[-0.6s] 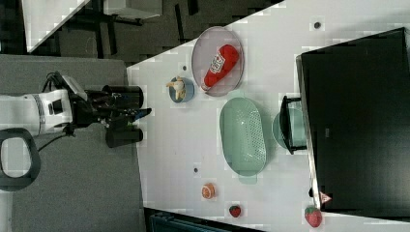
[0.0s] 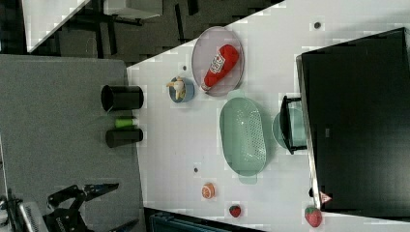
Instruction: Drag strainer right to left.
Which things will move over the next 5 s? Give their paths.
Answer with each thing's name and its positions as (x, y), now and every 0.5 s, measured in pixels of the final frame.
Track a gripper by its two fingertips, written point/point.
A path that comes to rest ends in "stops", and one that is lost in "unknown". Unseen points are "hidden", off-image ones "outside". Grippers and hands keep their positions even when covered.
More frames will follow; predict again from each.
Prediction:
green strainer: (243, 137) (243, 137) (243, 137) (243, 137) (243, 137) (241, 136) (234, 136) (224, 139) (213, 142) (202, 145) (189, 147)
robot gripper: (119, 185)/(138, 220) (163, 160)/(178, 192) (207, 136)/(217, 164) (234, 122)/(241, 148) (239, 121)/(245, 147) (241, 121)/(246, 146) (231, 124)/(236, 148) (221, 126)/(224, 149) (210, 128)/(213, 150) (199, 129)/(201, 151) (186, 133)/(189, 154)

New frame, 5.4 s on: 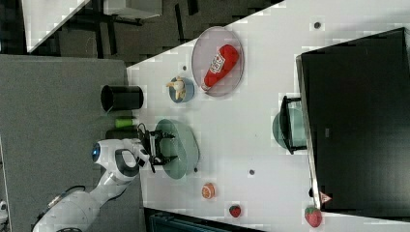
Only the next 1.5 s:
robot gripper: (175, 137)/(177, 156) (160, 138)/(163, 160) (145, 140)/(149, 164) (131, 141)/(136, 168)

